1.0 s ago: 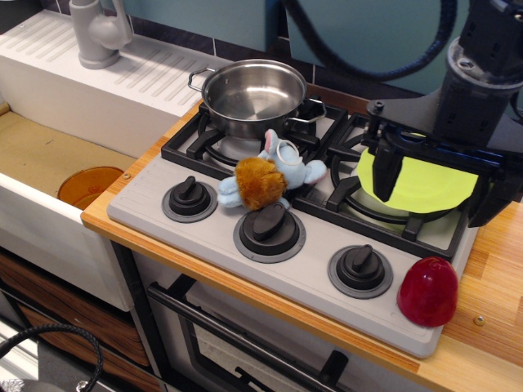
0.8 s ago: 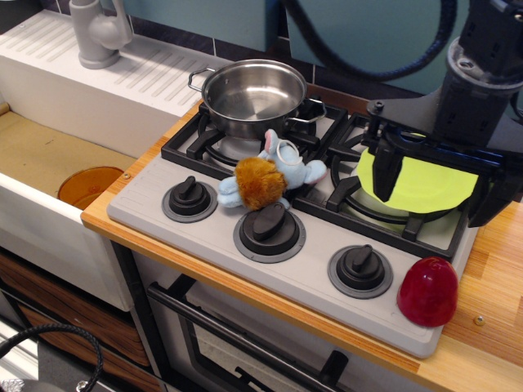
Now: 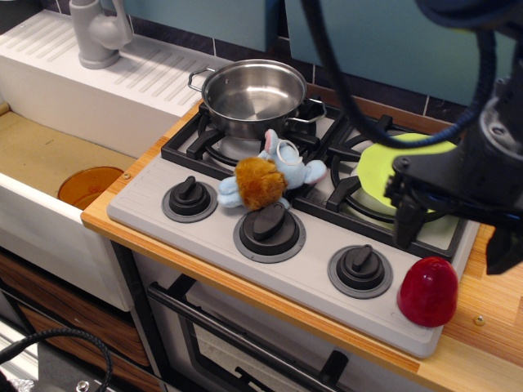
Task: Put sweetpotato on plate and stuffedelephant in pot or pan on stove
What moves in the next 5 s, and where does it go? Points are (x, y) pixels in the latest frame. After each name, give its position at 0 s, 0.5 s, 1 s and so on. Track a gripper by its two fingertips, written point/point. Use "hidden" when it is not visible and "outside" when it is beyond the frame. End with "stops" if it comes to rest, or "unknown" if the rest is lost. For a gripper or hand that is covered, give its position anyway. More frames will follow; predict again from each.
red toy sweet potato: (427, 292) (427, 291) (427, 287) (431, 283) (419, 265) (419, 190) (404, 122) (417, 144) (429, 161) stops
lime green plate: (418, 173) (418, 173) (418, 173) (418, 173) (418, 173) (418, 173) (418, 173) (422, 177) (426, 190) stops
black robot gripper: (402, 247)/(492, 273) (398, 275)/(482, 300) (383, 303)/(463, 327) (390, 302)/(461, 324) (373, 286)/(448, 309) (375, 209)/(445, 232) (366, 144)/(427, 160) (380, 164)/(442, 180) (390, 186)/(462, 205) (392, 182)/(466, 203) (380, 147)/(462, 167)

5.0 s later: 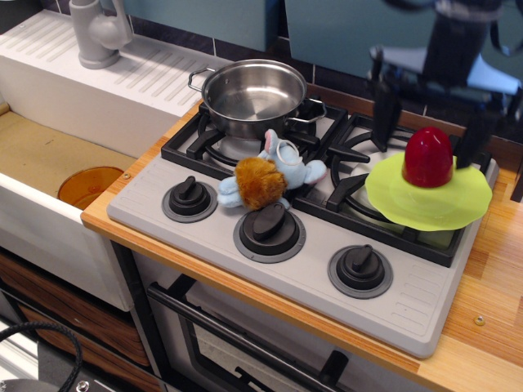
blue and brown stuffed elephant: (269, 176) (269, 176) (269, 176) (269, 176) (269, 176) (269, 176) (270, 177) (267, 164) (268, 92) (276, 46) (269, 49)
black robot gripper: (380, 147)/(462, 167) (361, 131)/(441, 153) (305, 83)/(378, 107) (260, 96)/(328, 121) (242, 132)/(306, 153) (244, 158)/(308, 177) (256, 166)/(303, 181) (254, 150)/(300, 165) (258, 77)/(306, 93) (267, 36)/(310, 51) (259, 38)/(297, 51)

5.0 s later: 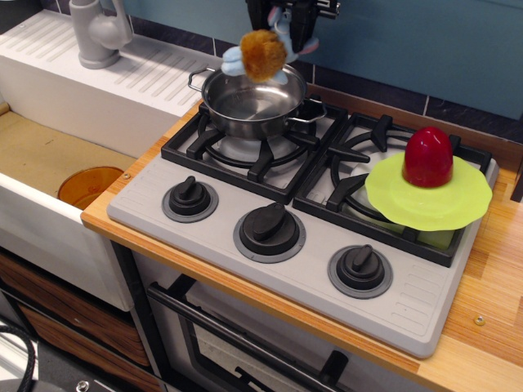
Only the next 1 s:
blue and brown stuffed elephant: (269, 49) (265, 72) (261, 87)
black robot gripper: (259, 38)/(297, 51) (256, 50)/(308, 65) (258, 47)/(320, 62)

